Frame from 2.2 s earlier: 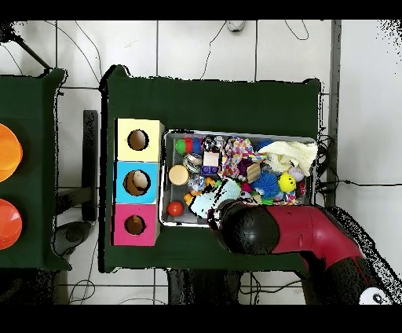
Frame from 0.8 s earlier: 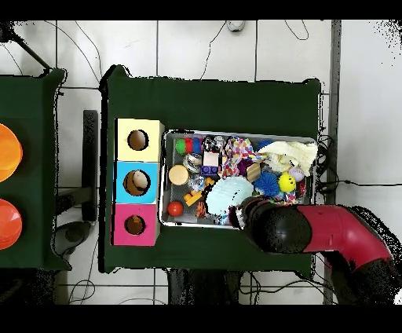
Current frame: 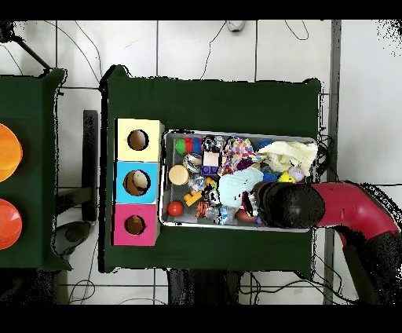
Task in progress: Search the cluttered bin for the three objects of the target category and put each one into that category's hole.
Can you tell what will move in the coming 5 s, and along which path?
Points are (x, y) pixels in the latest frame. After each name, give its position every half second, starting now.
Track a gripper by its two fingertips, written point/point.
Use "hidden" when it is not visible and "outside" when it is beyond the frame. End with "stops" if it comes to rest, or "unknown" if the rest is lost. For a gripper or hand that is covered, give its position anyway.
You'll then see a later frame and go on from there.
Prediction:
light blue cloth: (241, 188) (236, 184) (229, 182) (220, 183) (215, 183) (209, 179) (193, 176) (185, 176) (186, 179) (187, 184) (185, 188)
gripper: (255, 194)/(255, 194) (245, 184)/(245, 184) (223, 184)/(223, 184) (218, 185)/(218, 185) (222, 187)/(222, 187) (221, 183)/(221, 183) (198, 183)/(198, 183) (185, 186)/(185, 186) (187, 187)/(187, 187) (187, 191)/(187, 191) (183, 194)/(183, 194)

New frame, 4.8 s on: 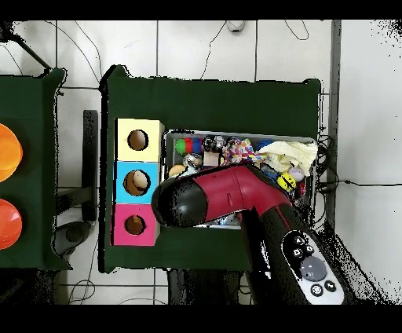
light blue cloth: (186, 188) (185, 188) (185, 188) (190, 186) (196, 194) (193, 196) (182, 190) (174, 183) (175, 173) (180, 164) (186, 160)
gripper: (185, 194)/(185, 194) (182, 193)/(182, 193) (184, 192)/(184, 192) (195, 195)/(195, 195) (201, 204)/(201, 204) (200, 209)/(200, 209) (182, 199)/(182, 199) (175, 192)/(175, 192) (175, 182)/(175, 182) (176, 172)/(176, 172) (186, 163)/(186, 163)

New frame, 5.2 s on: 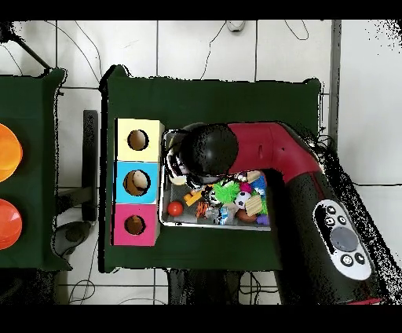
gripper: (192, 160)/(192, 160) (197, 156)/(197, 156) (191, 155)/(191, 155) (190, 152)/(190, 152) (191, 149)/(191, 149) (192, 148)/(192, 148) (193, 148)/(193, 148) (187, 151)/(201, 145) (188, 149)/(202, 143) (197, 150)/(210, 145) (219, 164)/(233, 159)

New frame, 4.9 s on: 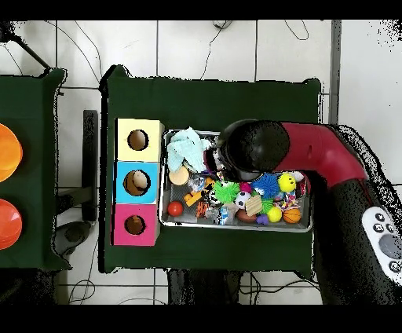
gripper: (216, 161)/(229, 156) (224, 173)/(238, 169) (220, 183)/(233, 178) (226, 189)/(239, 183) (232, 199)/(244, 193) (229, 208)/(240, 201) (220, 212)/(230, 204) (212, 217)/(221, 209) (208, 221)/(217, 212) stops

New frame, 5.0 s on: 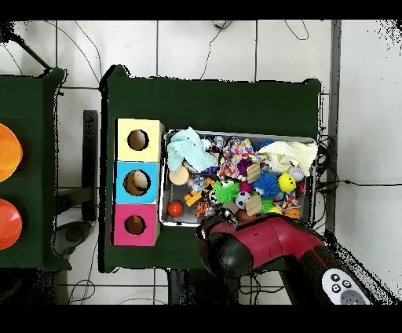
gripper: (208, 219)/(217, 210) (203, 222)/(213, 213) (205, 221)/(215, 212) (206, 224)/(215, 215) (197, 232)/(206, 223) (193, 237)/(202, 228) (194, 240)/(202, 232) (195, 242)/(203, 233) (195, 242)/(203, 233) (199, 240)/(207, 231) (200, 235)/(209, 226)

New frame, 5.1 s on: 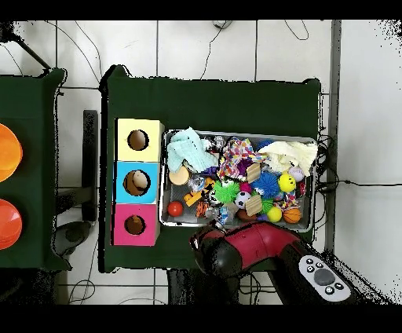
gripper: (199, 233)/(208, 225) (196, 224)/(205, 216) (194, 215)/(204, 207) (196, 209)/(205, 202) (197, 208)/(207, 200) (197, 208)/(207, 200) (197, 208)/(207, 200) (196, 208)/(205, 201) (195, 208)/(205, 201) (202, 208)/(212, 201) (211, 208)/(221, 201)

